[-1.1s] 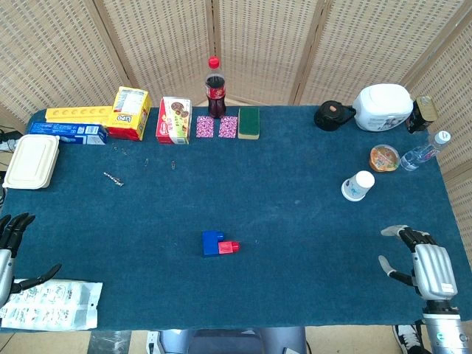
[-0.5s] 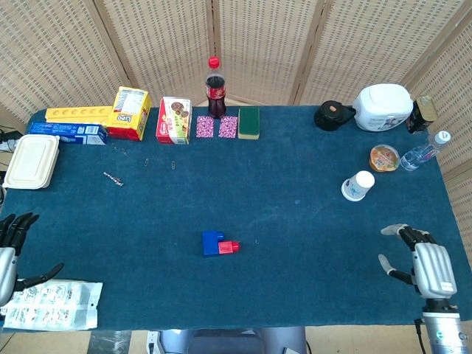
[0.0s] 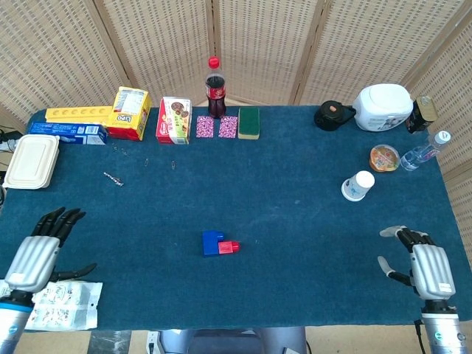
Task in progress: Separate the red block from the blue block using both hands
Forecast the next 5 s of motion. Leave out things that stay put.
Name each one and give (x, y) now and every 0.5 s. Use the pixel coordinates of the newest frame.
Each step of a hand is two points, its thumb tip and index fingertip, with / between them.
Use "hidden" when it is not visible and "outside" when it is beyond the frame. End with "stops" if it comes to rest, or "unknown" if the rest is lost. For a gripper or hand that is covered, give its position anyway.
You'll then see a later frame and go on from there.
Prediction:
blue block: (212, 243) (212, 243) (212, 243) (212, 243) (217, 242) (223, 233) (246, 220) (271, 215) (286, 219) (291, 221) (292, 221)
red block: (229, 247) (229, 247) (229, 247) (229, 247) (233, 247) (240, 238) (263, 229) (288, 224) (303, 229) (307, 230) (308, 229)
left robot hand: (96, 265)/(85, 213) (150, 269)/(155, 218) (188, 268)/(194, 222) (211, 263)/(216, 226) (217, 258)/(221, 227) (223, 249)/(228, 218) (244, 235)/(254, 204) (268, 232)/(280, 198) (283, 236)/(294, 202) (287, 238)/(298, 204) (289, 237)/(299, 203)
right robot hand: (379, 257)/(381, 234) (379, 260)/(380, 237) (384, 261)/(386, 237) (394, 264)/(396, 240) (396, 265)/(398, 241) (392, 263)/(395, 239) (355, 259)/(355, 229) (325, 251)/(323, 221) (314, 242)/(311, 214) (310, 240)/(307, 215) (309, 242)/(306, 219)

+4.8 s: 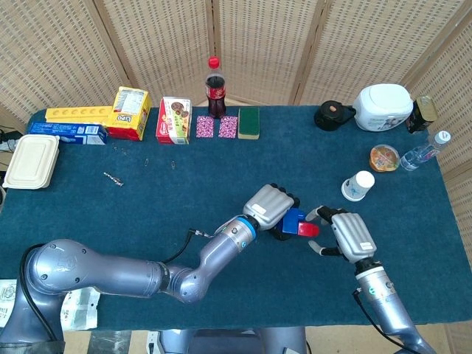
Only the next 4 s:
blue block: (292, 221) (292, 221) (291, 221) (288, 219) (271, 214) (240, 214) (230, 217) (238, 207) (237, 201)
red block: (308, 229) (308, 229) (306, 231) (310, 231) (315, 236) (306, 237) stops
left robot hand: (288, 237)/(299, 204) (289, 237)/(299, 203) (288, 237)/(297, 203) (285, 235)/(295, 202) (269, 231)/(278, 197) (240, 230)/(247, 198) (230, 240)/(243, 198) (211, 239)/(221, 190) (152, 241)/(149, 188)
right robot hand: (310, 242)/(307, 218) (307, 241)/(305, 220) (305, 240)/(305, 223) (310, 240)/(310, 224) (316, 244)/(315, 229) (317, 245)/(313, 222) (330, 242)/(325, 216) (344, 234)/(341, 207) (362, 234)/(361, 207)

